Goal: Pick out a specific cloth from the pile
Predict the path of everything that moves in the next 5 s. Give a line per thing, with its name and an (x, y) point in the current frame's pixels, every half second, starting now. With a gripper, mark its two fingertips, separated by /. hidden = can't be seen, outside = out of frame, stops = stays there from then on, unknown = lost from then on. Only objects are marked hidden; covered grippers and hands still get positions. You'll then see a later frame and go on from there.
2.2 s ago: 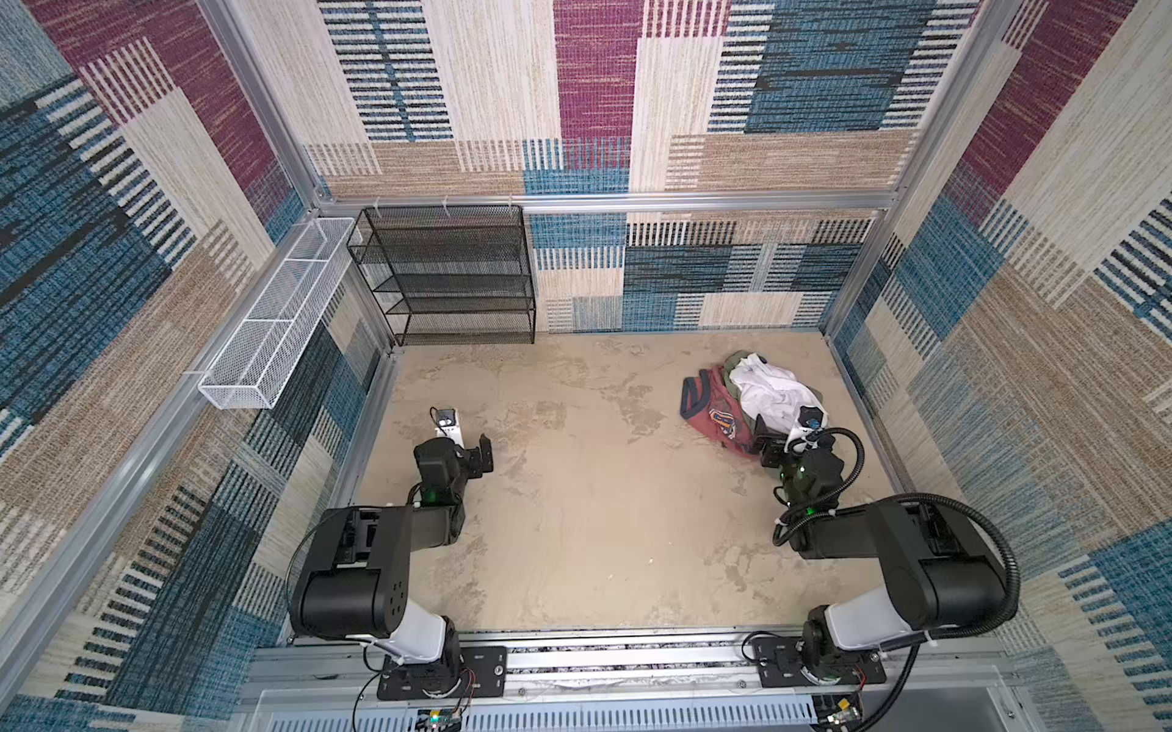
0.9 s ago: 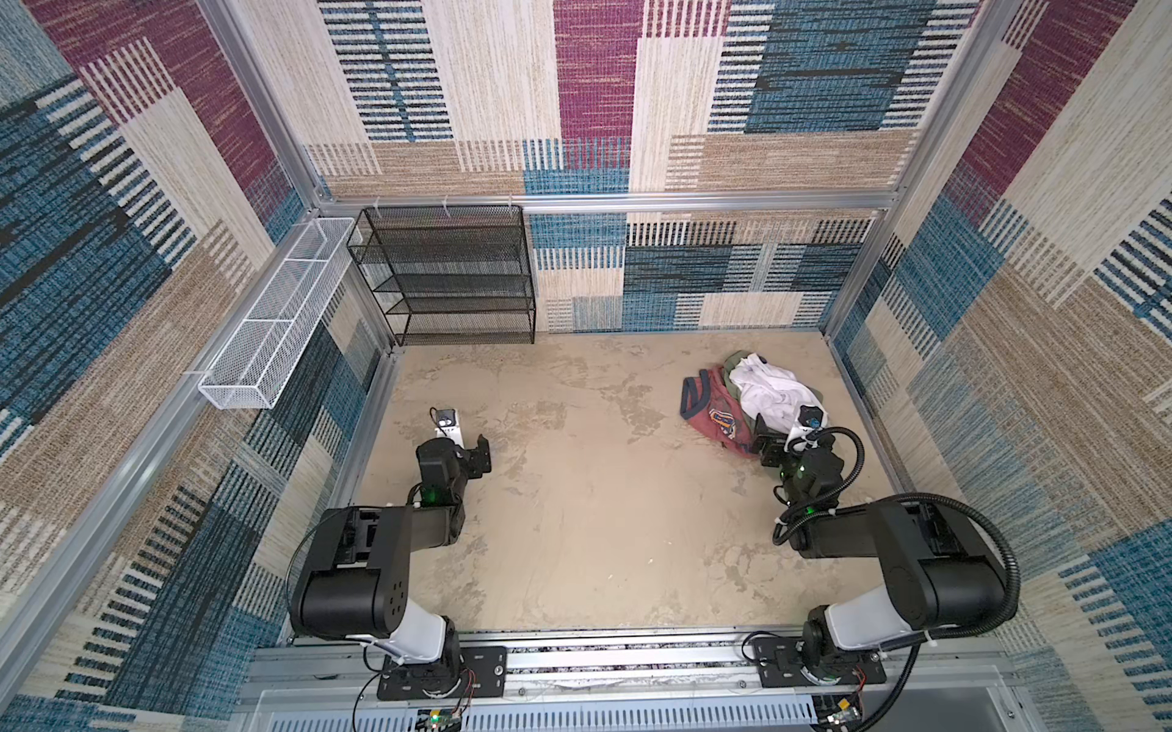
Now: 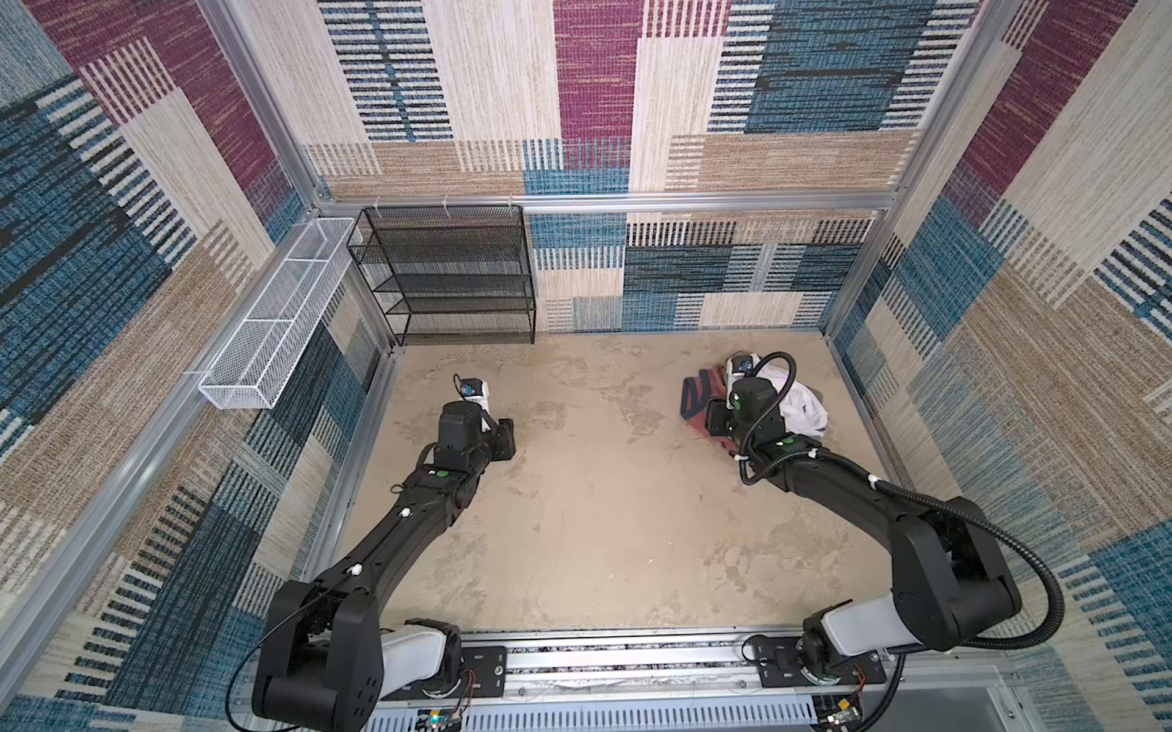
red printed shirt: (720, 408) (720, 408) (720, 408) (720, 408) (719, 408) (719, 405) (720, 400) (721, 391) (721, 376) (720, 357) (698, 343)
robot's right gripper: (709, 400)/(737, 400) (714, 411)/(736, 412) (715, 409)/(734, 410) (717, 413)/(733, 414) (729, 403)/(730, 403) (755, 376)/(756, 376) (755, 358)/(756, 359) (756, 330)/(757, 331) (754, 309)/(755, 309) (753, 282)/(755, 282) (746, 250)/(747, 250)

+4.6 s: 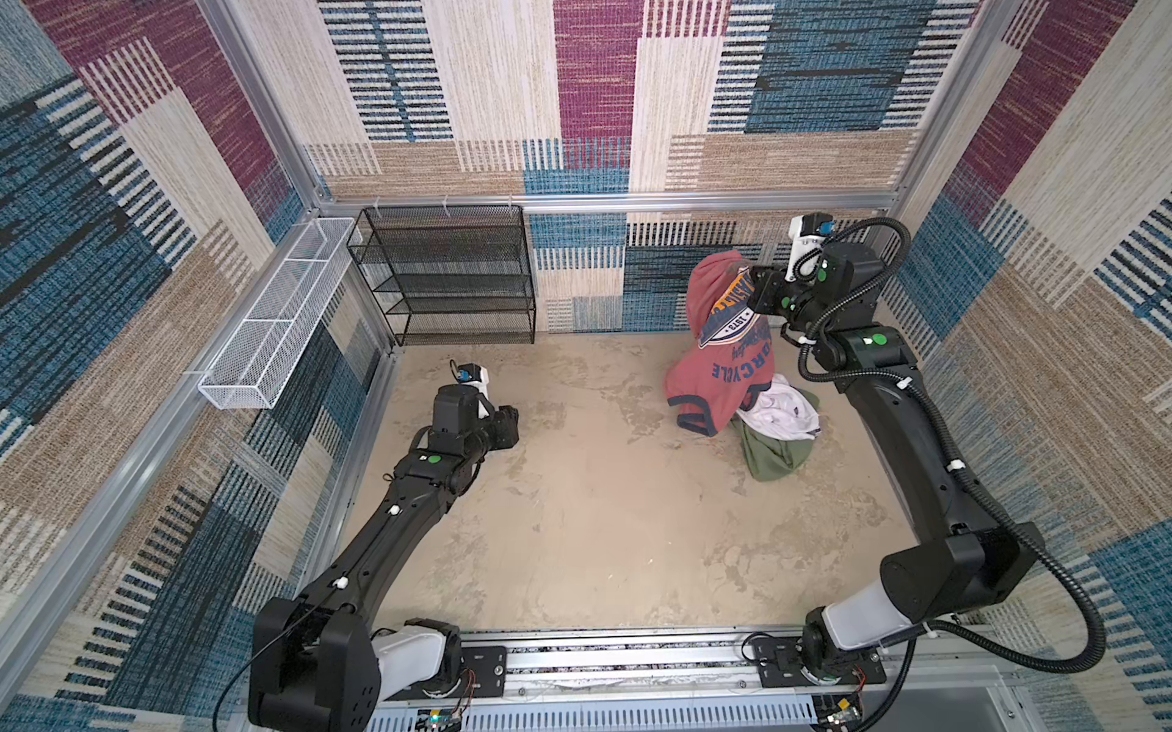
red printed shirt: (721, 350) (689, 341) (657, 333) (607, 345) (556, 392) (523, 443) stops
robot's left gripper: (492, 416)/(517, 413) (488, 408)/(514, 405) (474, 412)/(501, 407) (455, 425)/(484, 419) (439, 443)/(470, 436) (430, 456)/(462, 448) (439, 463)/(469, 456) (469, 474)/(496, 468) (514, 508)/(538, 505) (529, 515)/(548, 514) (528, 517)/(543, 517)
robot's right gripper: (754, 270)/(755, 270) (738, 246)/(739, 246) (688, 233)/(689, 233) (614, 251)/(615, 251) (525, 330)/(526, 330) (503, 376)/(503, 376) (493, 390)/(500, 387) (534, 377)/(550, 372) (599, 411)/(615, 407) (619, 415)/(636, 412) (623, 409)/(640, 408)

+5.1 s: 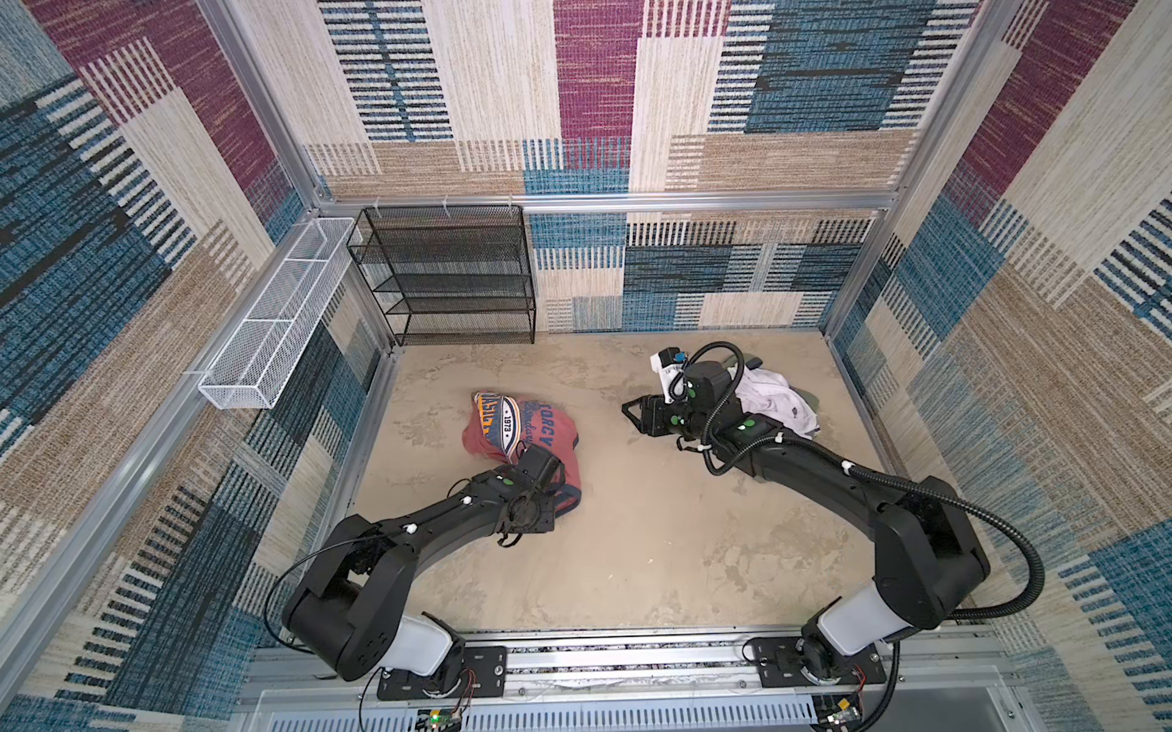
red printed shirt: (526, 450) (526, 450) (523, 449) (519, 449) (516, 453) (512, 462) (509, 471) stops
robot's left gripper: (529, 519)/(542, 518) (531, 513)/(533, 513) (520, 498)/(522, 497) (507, 493)/(509, 492) (504, 488)/(507, 488) (488, 458)/(491, 458) (464, 415)/(467, 415) (472, 422)/(474, 421) (486, 448)/(488, 447) (463, 428)/(477, 423) (477, 421)/(495, 417)
robot's right gripper: (623, 408)/(640, 406) (624, 405)/(641, 404) (626, 403)/(643, 402) (629, 403)/(646, 401) (631, 400)/(648, 399) (631, 401)/(648, 399) (628, 402)/(645, 401) (630, 397)/(648, 396) (636, 393)/(654, 392) (642, 393)/(660, 391) (649, 393)/(668, 392)

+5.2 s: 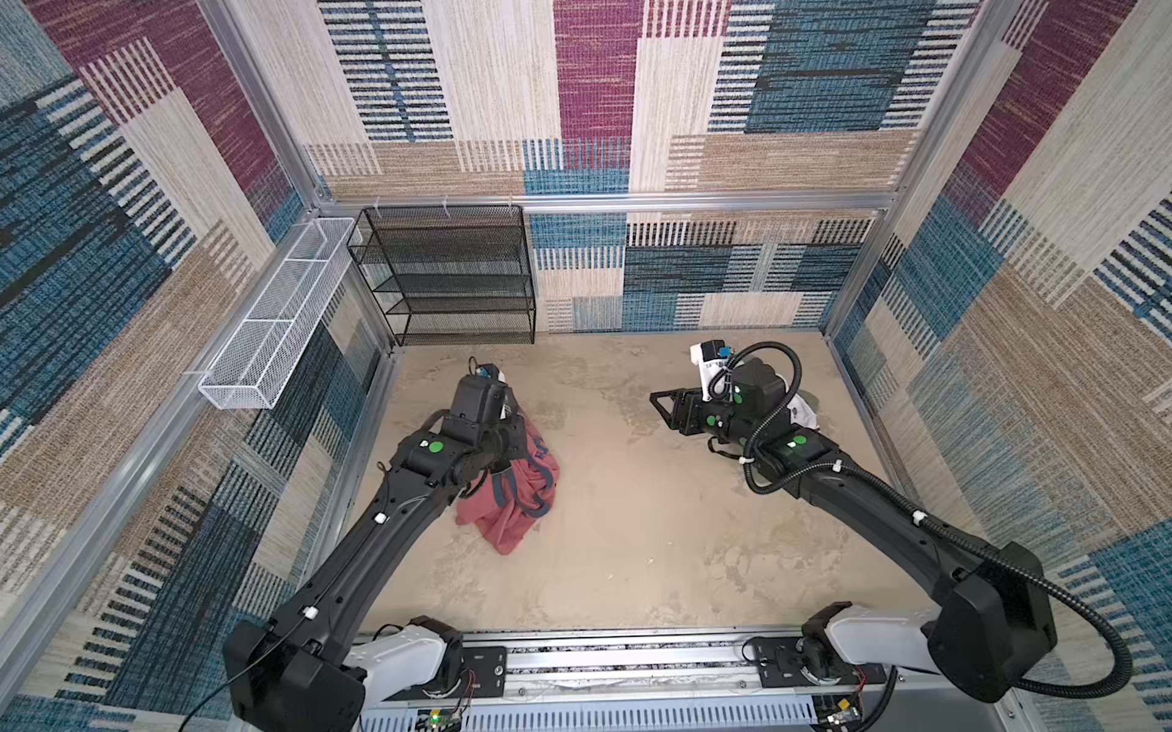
red printed shirt: (507, 476) (507, 476) (507, 476) (507, 477) (505, 478) (498, 475) (476, 465) (447, 457) stops
robot's left gripper: (503, 431)/(521, 430) (517, 487)/(534, 487) (510, 513)/(527, 513) (489, 502)/(504, 500) (493, 480)/(507, 477) (509, 466)/(521, 463) (464, 465)/(475, 460) (439, 464)/(449, 457) (460, 445)/(472, 438) (460, 433)/(493, 422) (448, 437)/(485, 432)
robot's right gripper: (651, 397)/(671, 395) (653, 400)/(672, 398) (650, 403)/(670, 402) (649, 403)/(669, 402) (649, 405)/(668, 404) (648, 403)/(667, 402) (646, 395)/(665, 394) (648, 391)/(668, 390) (668, 384)/(690, 384) (716, 372)/(758, 375) (765, 401)/(813, 411)

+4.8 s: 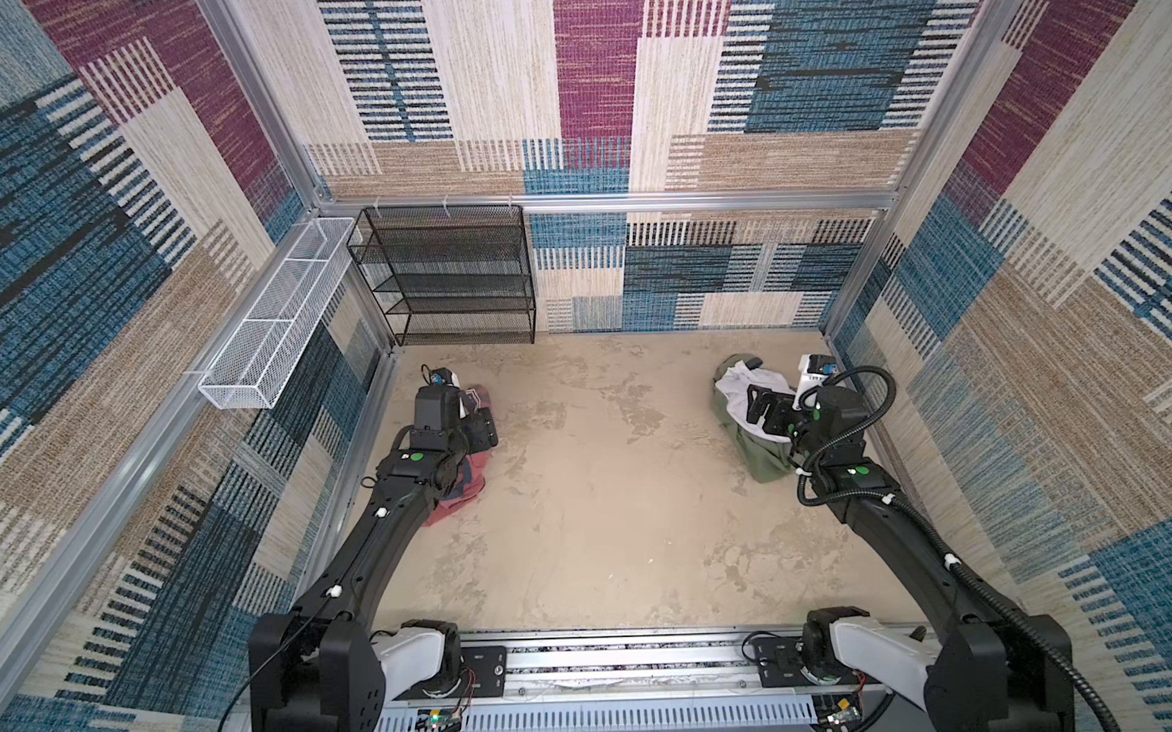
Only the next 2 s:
robot's left gripper: (454, 426)/(490, 418) (439, 455)/(476, 451) (446, 444)/(480, 442) stops
robot's right gripper: (750, 388)/(796, 395) (772, 423)/(820, 436) (774, 426)/(822, 437) (762, 418)/(810, 424) (762, 418)/(809, 423)

